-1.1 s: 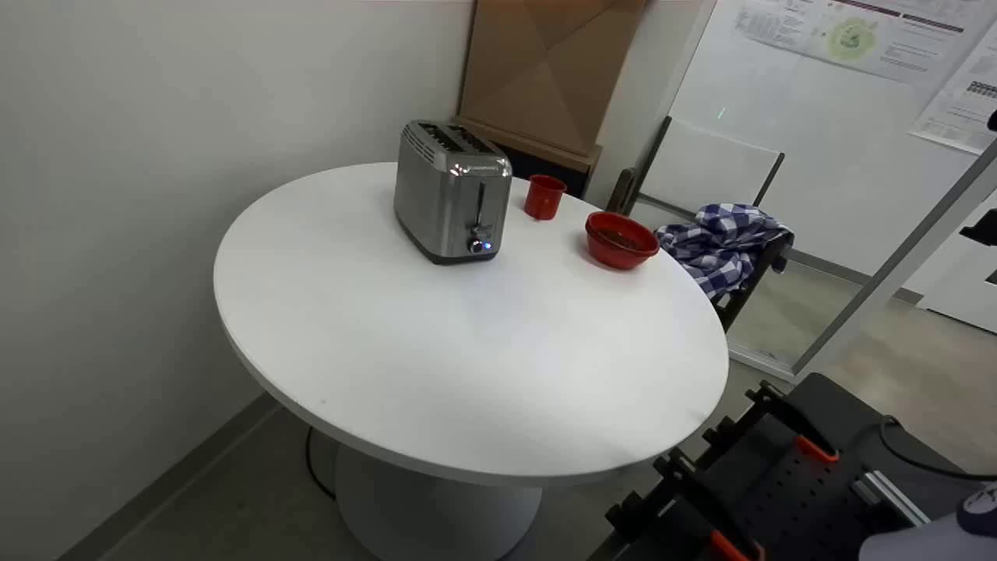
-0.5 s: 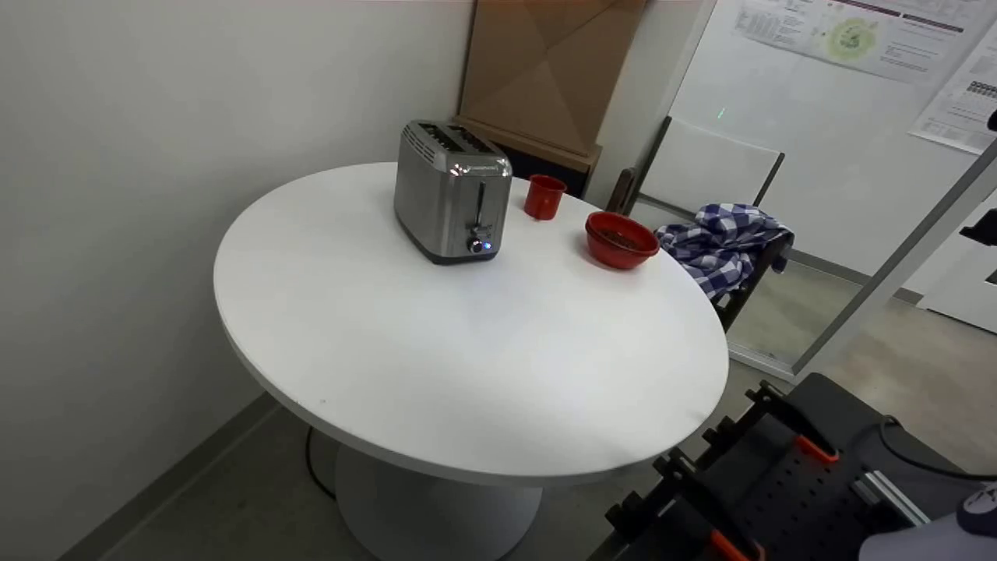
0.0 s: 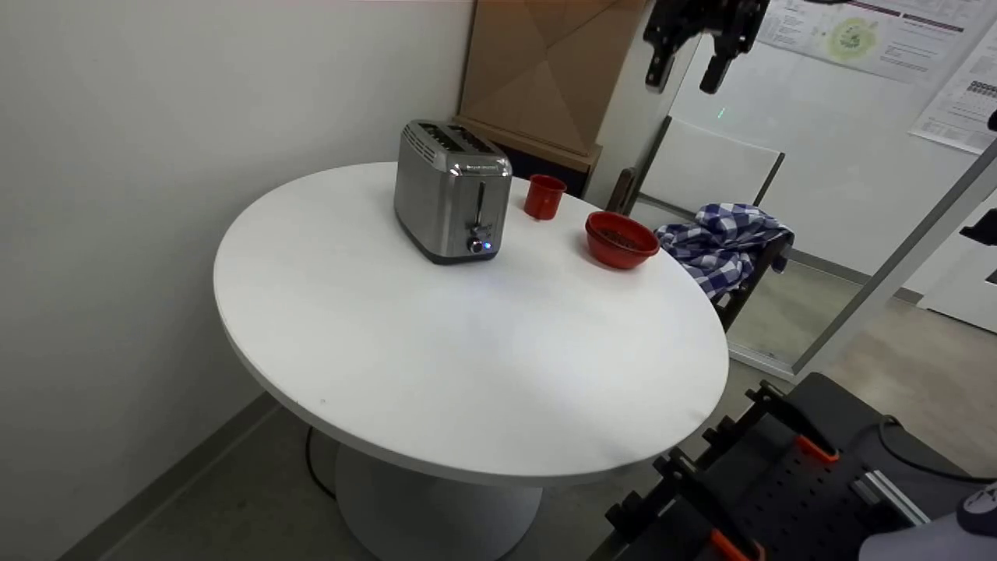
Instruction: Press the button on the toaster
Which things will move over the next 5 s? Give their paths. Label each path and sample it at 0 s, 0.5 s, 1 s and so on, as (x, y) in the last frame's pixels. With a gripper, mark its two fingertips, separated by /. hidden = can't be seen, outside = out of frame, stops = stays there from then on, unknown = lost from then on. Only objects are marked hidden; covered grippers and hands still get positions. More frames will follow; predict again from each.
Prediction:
gripper: (705, 91)/(655, 92) (673, 190)/(632, 199) (621, 241)/(586, 256) (581, 258)/(545, 271) (554, 254)/(518, 264) (534, 253)/(498, 263) (530, 247)/(494, 257) (530, 246)/(494, 257) (526, 245)/(491, 256) stops

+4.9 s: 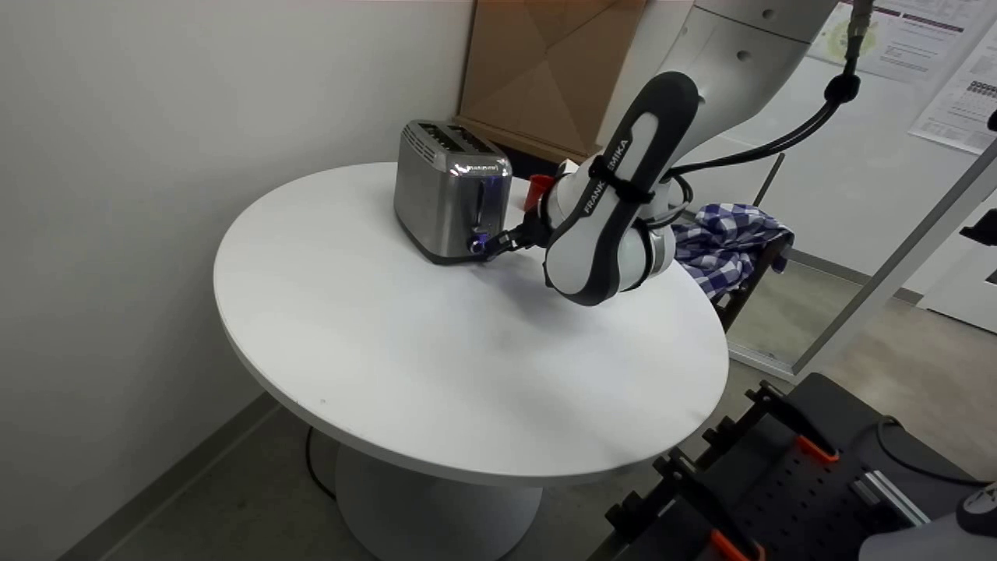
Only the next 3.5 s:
gripper: (521, 244)/(486, 254) (522, 244)/(486, 254) (522, 243)/(487, 253) (521, 238)/(486, 247) (525, 247)/(489, 256) (540, 258)/(501, 264) (582, 266)/(537, 268) (629, 227)/(583, 226)

